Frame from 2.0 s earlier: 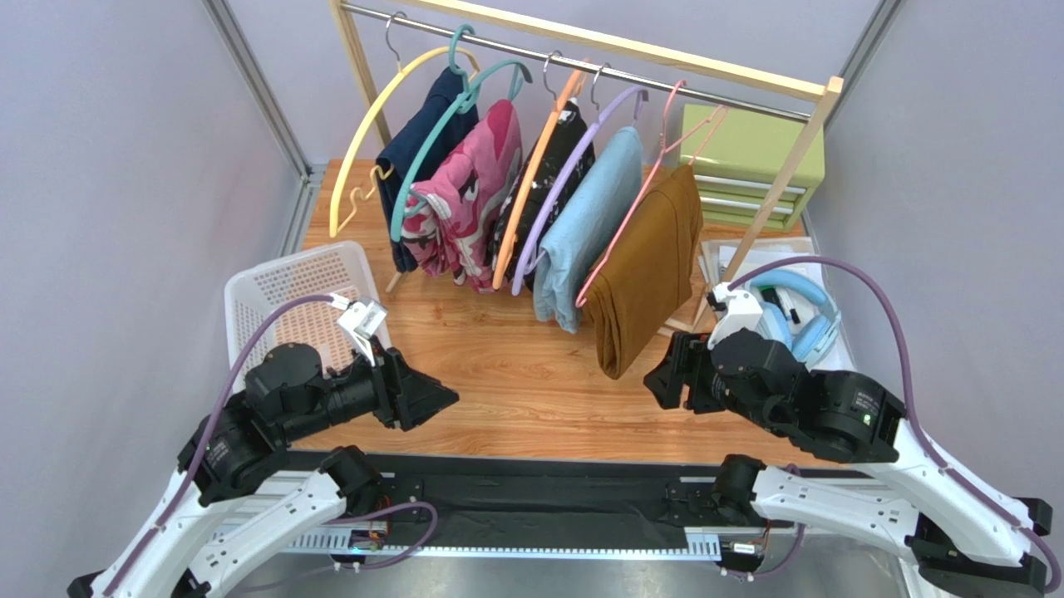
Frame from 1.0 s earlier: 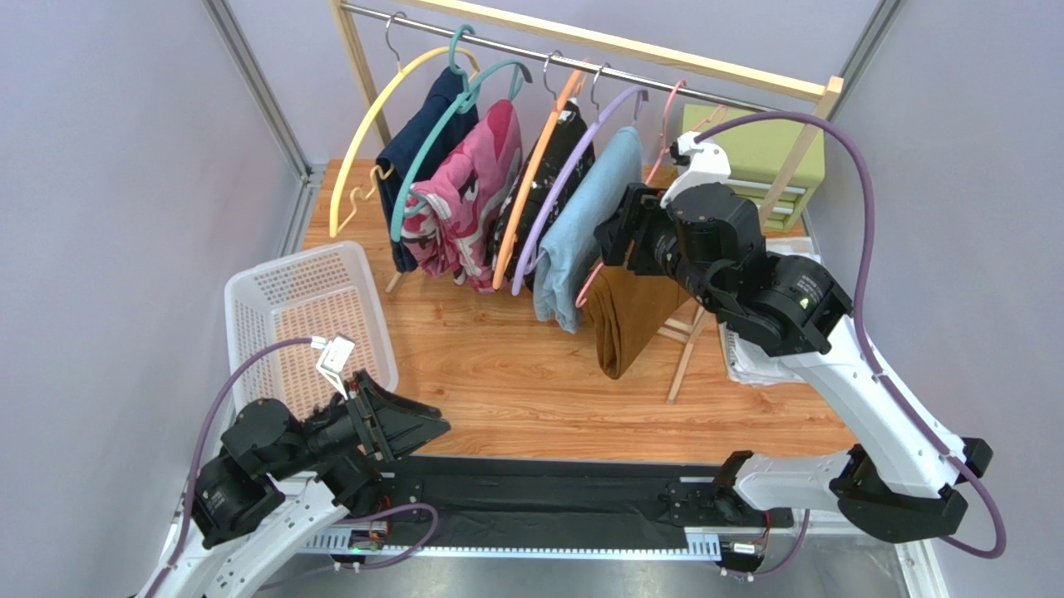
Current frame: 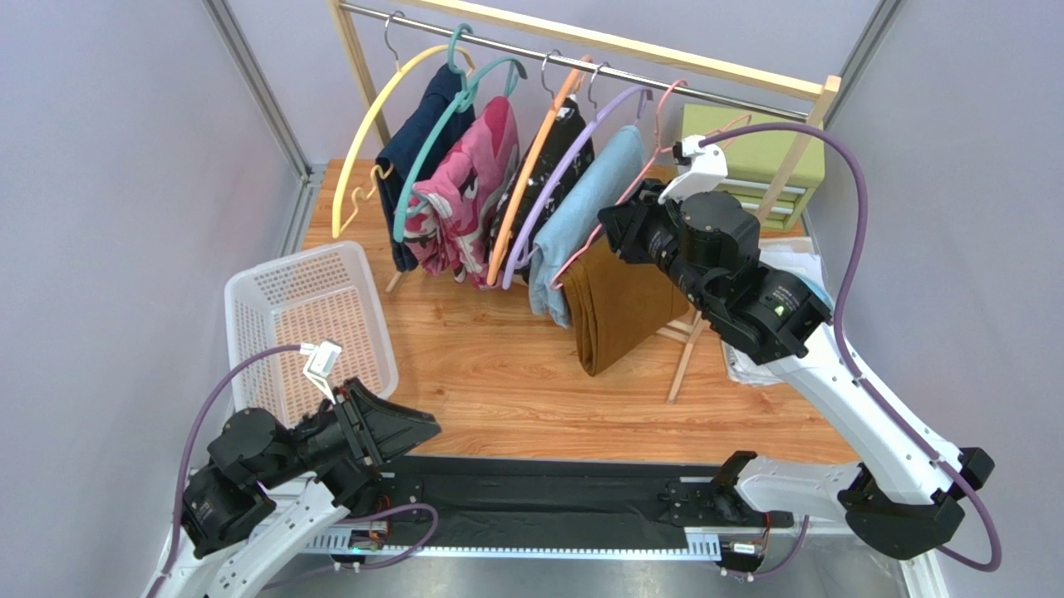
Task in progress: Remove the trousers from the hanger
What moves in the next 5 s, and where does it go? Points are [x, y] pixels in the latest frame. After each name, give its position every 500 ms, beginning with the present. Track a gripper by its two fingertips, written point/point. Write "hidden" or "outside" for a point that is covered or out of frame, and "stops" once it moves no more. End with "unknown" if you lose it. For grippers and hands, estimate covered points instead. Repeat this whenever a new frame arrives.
brown trousers: [632, 279] [633, 277] [629, 278] [625, 274] [625, 274] [625, 274] [627, 274] [630, 255] [629, 249] [632, 246] [638, 252]
pink wire hanger: [645, 186] [643, 184] [631, 188] [622, 184] [620, 183] [619, 183] [624, 180] [620, 173] [617, 169] [619, 168] [626, 175]
robot's right gripper: [606, 212]/[612, 212] [607, 216]/[612, 215] [605, 221]/[609, 219] [602, 215]/[606, 212] [624, 178]/[625, 177] [607, 207]/[645, 198] [595, 189]/[618, 186] [607, 179]/[607, 178] [611, 177]/[611, 177] [612, 171]/[613, 171] [631, 174]/[631, 173]

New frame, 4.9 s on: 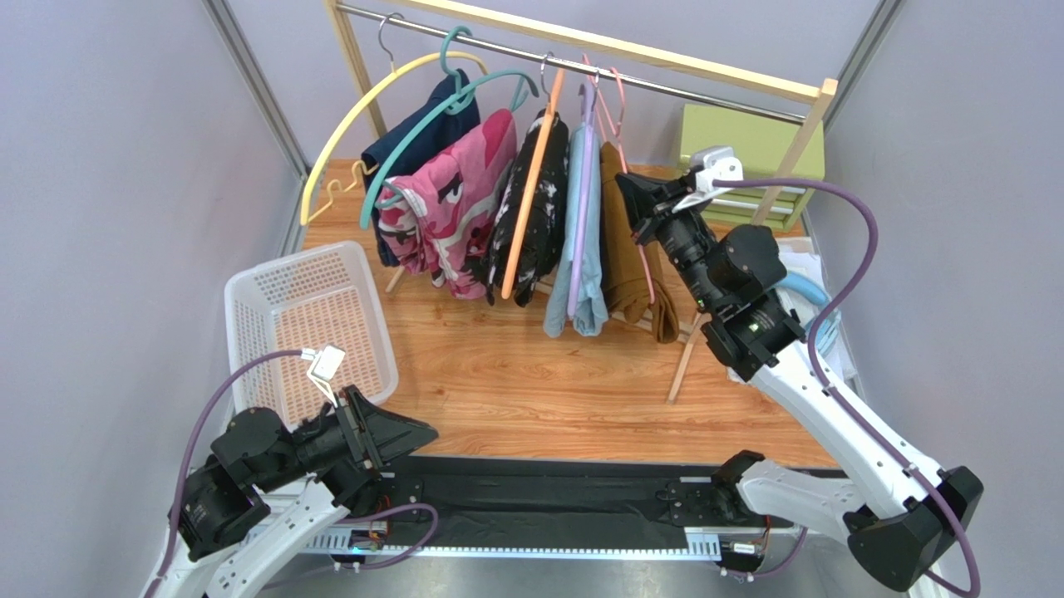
brown trousers: [635, 249] [647, 262] [647, 279] [663, 350] [682, 389] [682, 396] [683, 396] [685, 392] [690, 395] [680, 394] [692, 385]
pink wire hanger: [623, 171] [637, 188] [650, 194] [685, 252] [717, 308] [728, 317] [732, 315] [734, 308] [736, 309] [734, 311] [744, 321]
robot's left gripper: [429, 426]/[437, 430] [437, 419]/[445, 423] [457, 412]/[466, 417] [489, 379]/[491, 395] [608, 415]/[619, 460] [657, 417]/[680, 471] [664, 419]/[691, 480] [658, 418]/[686, 474] [649, 422]/[676, 474] [645, 421]/[675, 476] [647, 394]/[676, 436]
robot's right gripper: [622, 173]/[623, 173] [632, 179]/[632, 178] [650, 183]/[651, 182] [695, 235]/[695, 235] [714, 294]/[715, 294] [723, 305]/[724, 306] [726, 305]/[726, 306] [727, 298]/[727, 298] [728, 297]/[728, 298] [728, 298]/[728, 299] [737, 308]/[737, 308]

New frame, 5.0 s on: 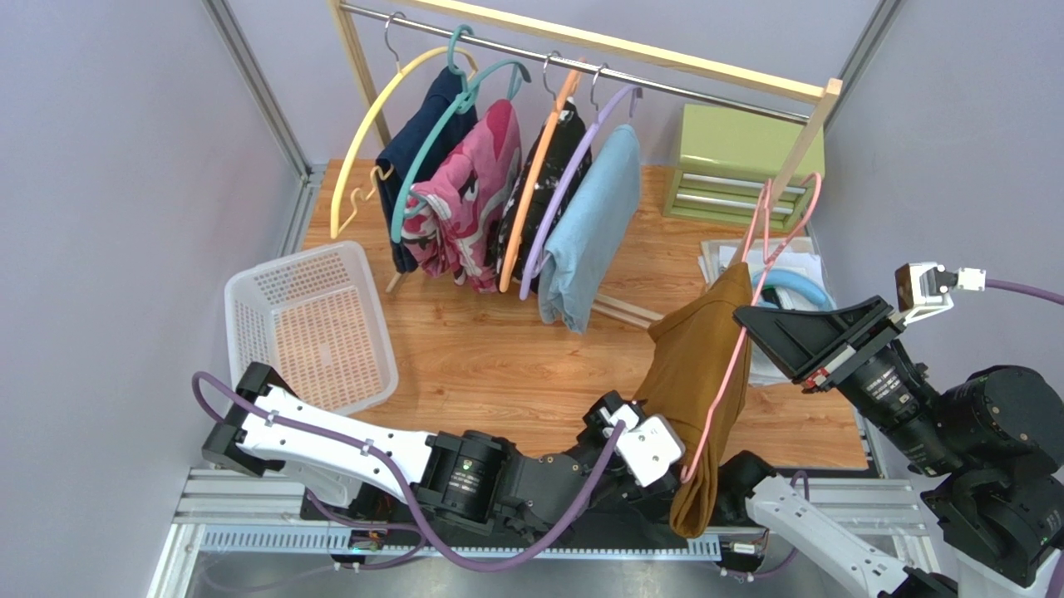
brown trousers: [693, 385] [680, 385] [657, 383] [632, 381] [630, 381] [608, 372] [568, 396] [519, 442] [475, 418] [409, 337] [368, 309]
pink wire hanger: [745, 319] [738, 337] [723, 345] [702, 344] [700, 355] [704, 384] [708, 390] [715, 377] [708, 370] [701, 365] [700, 364]
robot's left gripper: [646, 398]/[675, 440] [666, 407]/[666, 407] [644, 395]/[644, 395] [637, 370]/[637, 370] [634, 366]/[634, 366] [574, 326]/[574, 326] [566, 338]/[566, 338] [503, 403]/[503, 403] [446, 353]/[446, 353] [357, 281]/[357, 281] [306, 257]/[306, 257]
robot's right gripper: [738, 307]/[738, 307] [735, 322]/[735, 322] [734, 350]/[734, 350] [712, 359]/[712, 359] [701, 376]/[701, 376] [701, 395]/[701, 395] [716, 401]/[716, 402] [721, 393]/[722, 394] [715, 389]/[715, 389] [705, 380]/[706, 380] [704, 379]/[705, 379]

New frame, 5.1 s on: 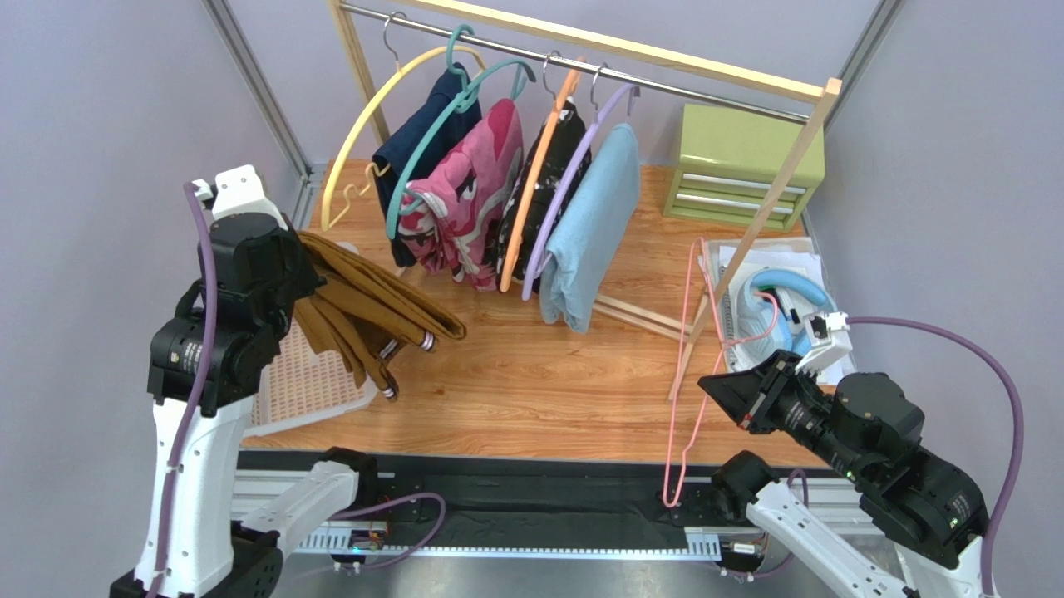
brown trousers: [362, 307] [337, 272] [338, 284] [335, 321] [314, 348] [304, 355] stops
pink wire hanger: [700, 364] [695, 363] [691, 361] [684, 363] [680, 365] [672, 356] [670, 298] [660, 223] [660, 174] [662, 164] [659, 163]
robot's left gripper: [298, 255]/[298, 255] [273, 217]/[273, 217] [273, 220]/[273, 220] [257, 320]/[257, 320] [207, 360]/[248, 317] [264, 309]/[307, 275] [338, 265]/[375, 256] [398, 229]/[425, 249] [455, 272]/[466, 315] [478, 350]/[461, 422] [459, 382]/[448, 451]
robot's right gripper: [703, 380]/[704, 380] [696, 380]/[696, 380] [691, 377]/[692, 377] [685, 379]/[685, 379] [684, 381]/[684, 381] [675, 371]/[675, 371] [669, 315]/[669, 315] [654, 232]/[654, 232] [660, 193]/[661, 193] [652, 188]/[652, 188] [653, 186]/[653, 186]

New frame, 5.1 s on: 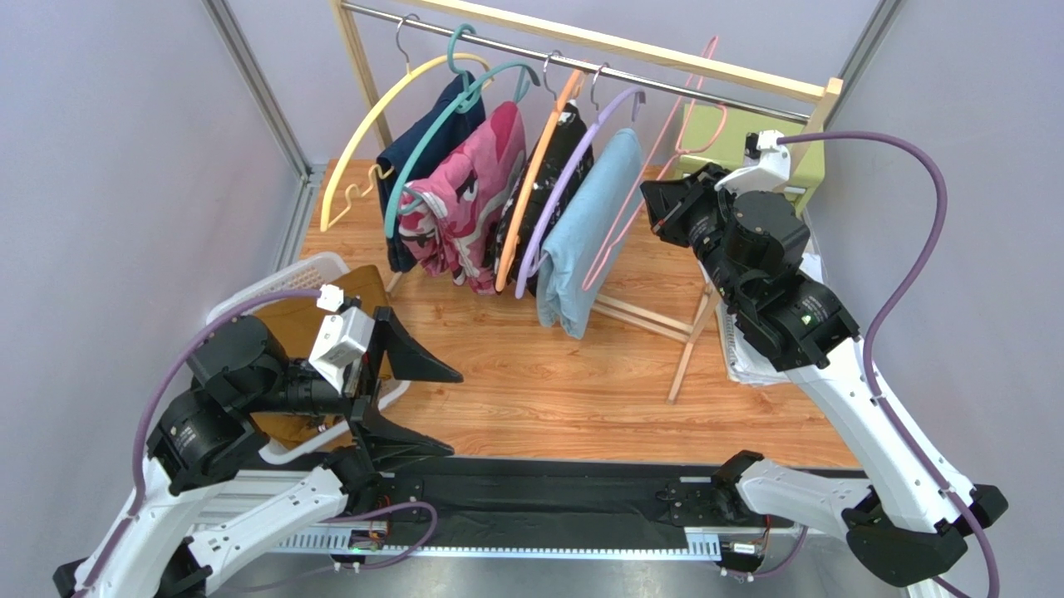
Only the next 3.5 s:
pink wire hanger: [658, 163] [658, 151] [668, 150] [686, 170] [688, 207] [675, 199] [697, 216] [690, 216]
robot's left gripper: [462, 380]/[454, 447] [453, 381]/[446, 450] [447, 385]/[439, 454] [443, 365]/[447, 424] [425, 356]/[443, 396] [431, 370]/[454, 396] [472, 395]/[479, 420] [497, 406]/[495, 425]
robot's right gripper: [651, 184]/[651, 185] [648, 177]/[649, 177] [654, 169]/[655, 169] [665, 179]/[665, 180] [648, 217]/[673, 228] [652, 321]/[687, 319] [610, 410]/[627, 396] [603, 393]/[623, 390]

